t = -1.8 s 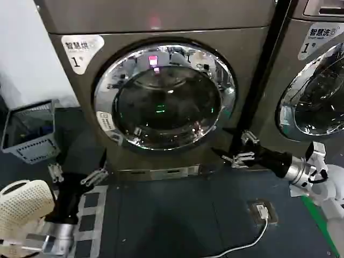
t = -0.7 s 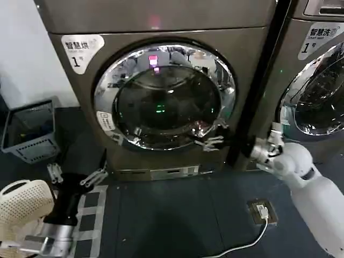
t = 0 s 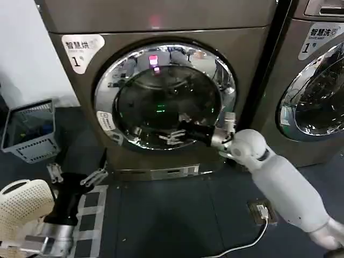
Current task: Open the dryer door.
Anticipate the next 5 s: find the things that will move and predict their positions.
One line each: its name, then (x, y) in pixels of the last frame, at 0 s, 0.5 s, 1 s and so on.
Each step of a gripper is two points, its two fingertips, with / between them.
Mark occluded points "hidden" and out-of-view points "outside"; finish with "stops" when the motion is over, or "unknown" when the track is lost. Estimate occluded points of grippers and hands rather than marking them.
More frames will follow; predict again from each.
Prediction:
round chrome-rimmed dryer door: (165, 97) (165, 97) (165, 97) (165, 97) (165, 97) (165, 97) (165, 99) (164, 106) (165, 115) (171, 127) (181, 138)
left gripper: (66, 147)/(106, 147) (66, 147)/(106, 147) (65, 147)/(106, 147) (64, 147)/(106, 147) (64, 146)/(106, 146) (63, 145)/(105, 146) (59, 145)/(101, 146) (45, 139)/(86, 140) (35, 133)/(75, 135) (63, 128)/(95, 141) (98, 130)/(121, 152)
right gripper: (150, 132)/(163, 114) (134, 133)/(147, 114) (119, 135)/(133, 115) (110, 135)/(124, 115) (104, 136)/(116, 116) (98, 138)/(112, 117) (99, 145)/(110, 123) (105, 161)/(113, 135) (114, 181)/(118, 149) (138, 206)/(133, 170) (170, 226)/(157, 187)

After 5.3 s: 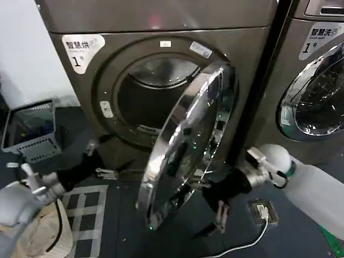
round chrome-rimmed dryer door: (188, 144) (211, 150) (233, 156) (256, 161) (272, 163) (287, 162) (298, 152) (302, 140) (301, 121) (298, 116) (299, 120)
left gripper: (114, 134)/(134, 160) (146, 139)/(162, 169) (177, 144)/(189, 179) (209, 149)/(217, 188) (238, 148)/(248, 188) (265, 144)/(277, 186) (284, 133)/(300, 173) (293, 128)/(307, 162) (273, 120)/(289, 147) (278, 123)/(295, 151) (295, 130)/(312, 162)
right gripper: (191, 238)/(174, 196) (228, 215)/(219, 180) (265, 192)/(264, 165) (302, 169)/(310, 150) outside outside outside outside outside outside outside

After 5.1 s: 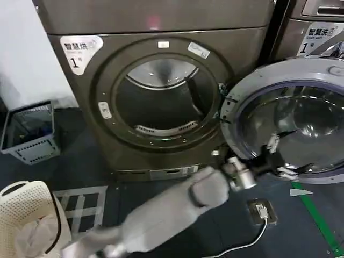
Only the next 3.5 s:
left gripper: (297, 131)/(314, 164) (223, 140)/(241, 175) (164, 156)/(175, 184) (111, 174)/(112, 193) (58, 193)/(49, 203) (51, 206)/(40, 215) (51, 209)/(39, 219) (52, 210)/(40, 219)

